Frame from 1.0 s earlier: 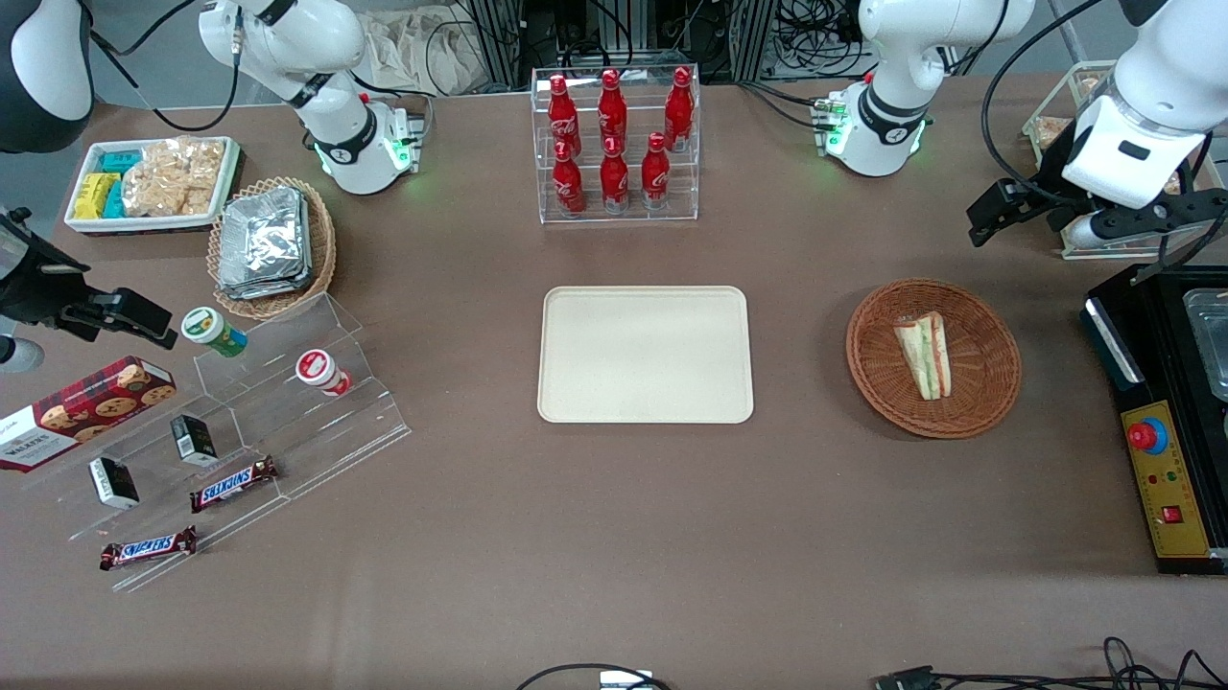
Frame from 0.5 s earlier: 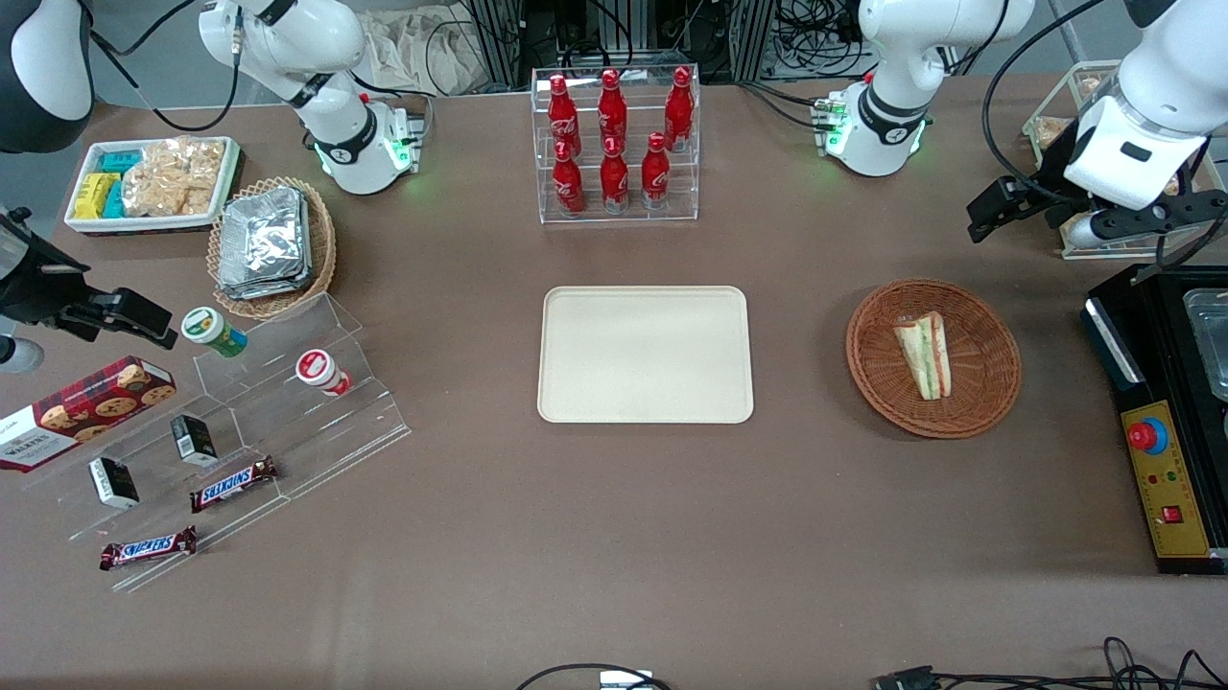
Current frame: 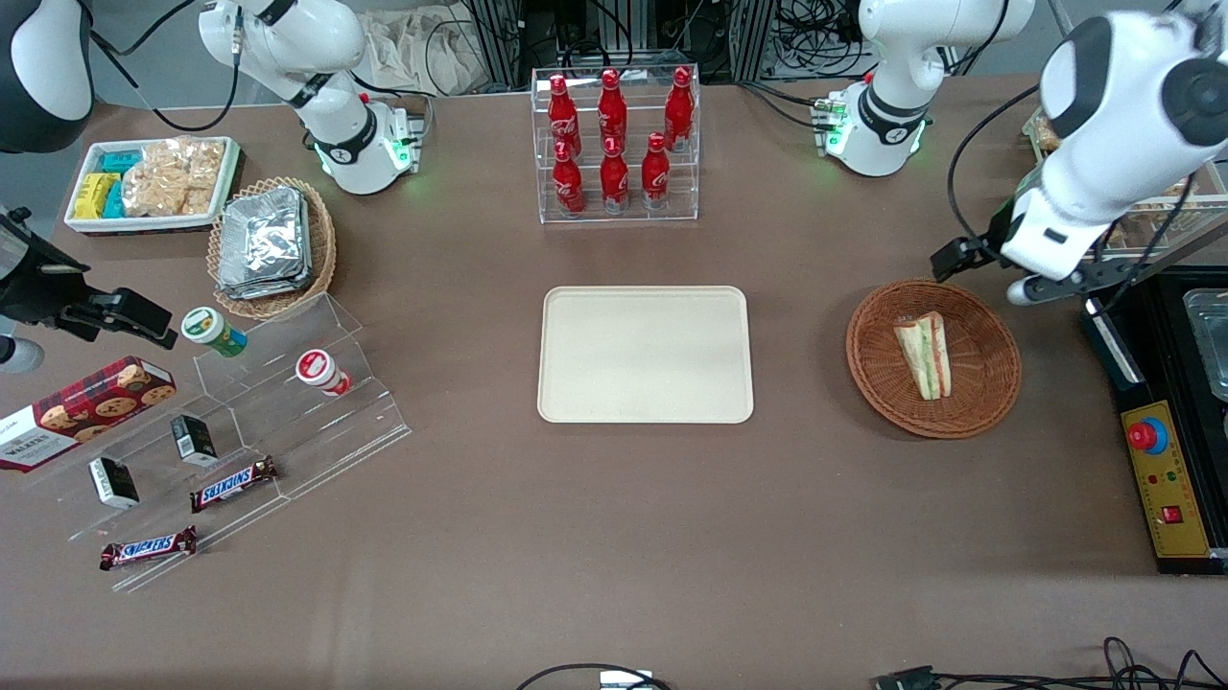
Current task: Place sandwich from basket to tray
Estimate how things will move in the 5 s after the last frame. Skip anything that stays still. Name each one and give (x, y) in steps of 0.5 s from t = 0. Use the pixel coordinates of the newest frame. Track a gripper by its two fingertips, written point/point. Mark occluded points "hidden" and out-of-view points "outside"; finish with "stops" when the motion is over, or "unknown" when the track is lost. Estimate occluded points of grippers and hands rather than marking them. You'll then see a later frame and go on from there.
wrapped triangular sandwich: (925, 355) (925, 355) (929, 356) (933, 357) (941, 355) (978, 322) (985, 260) (831, 237) (768, 268) (744, 322) (730, 356)
gripper: (941, 275)/(1001, 260) (905, 315)/(956, 302) (914, 342)/(964, 331) (915, 348)/(959, 339) (930, 349)/(944, 346) (968, 320)/(981, 318) (1025, 245)/(1041, 244) (836, 210)/(851, 210) (751, 234)/(764, 233) (731, 305)/(742, 304) (725, 343)/(734, 344)

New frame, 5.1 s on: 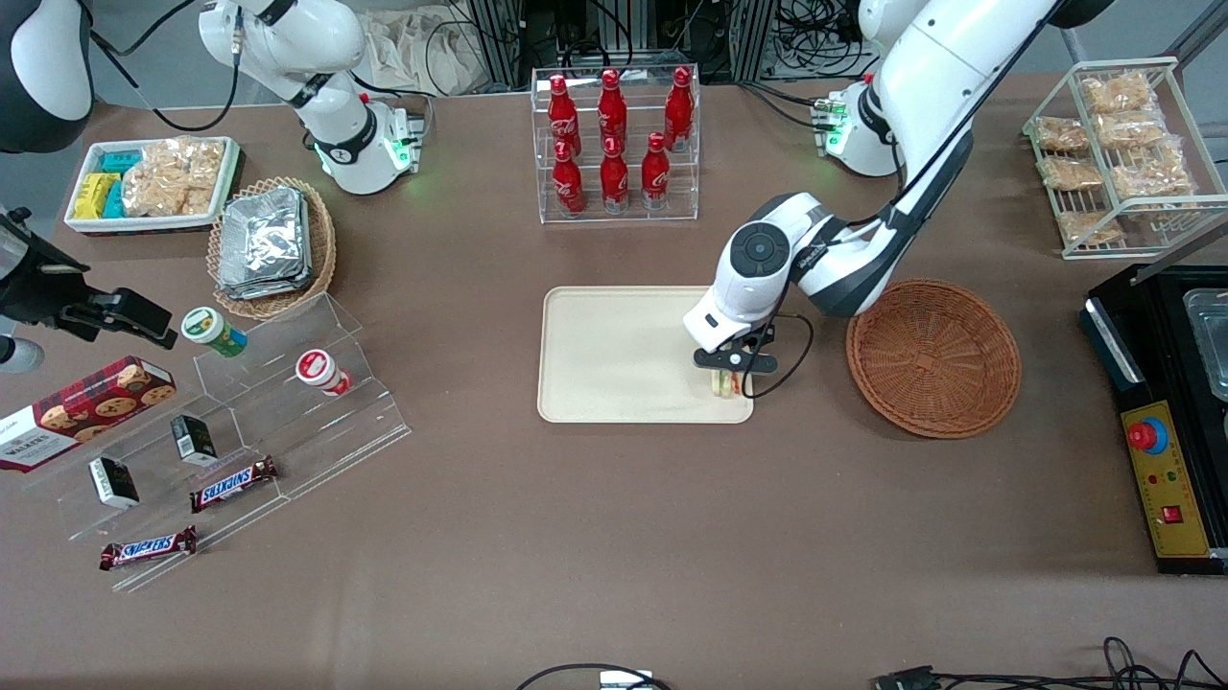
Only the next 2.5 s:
gripper: (722, 347)/(732, 348) (710, 347)/(739, 350) (705, 352)/(756, 355) (729, 325)/(792, 322) (869, 275)/(945, 270) (977, 245)/(1051, 237)

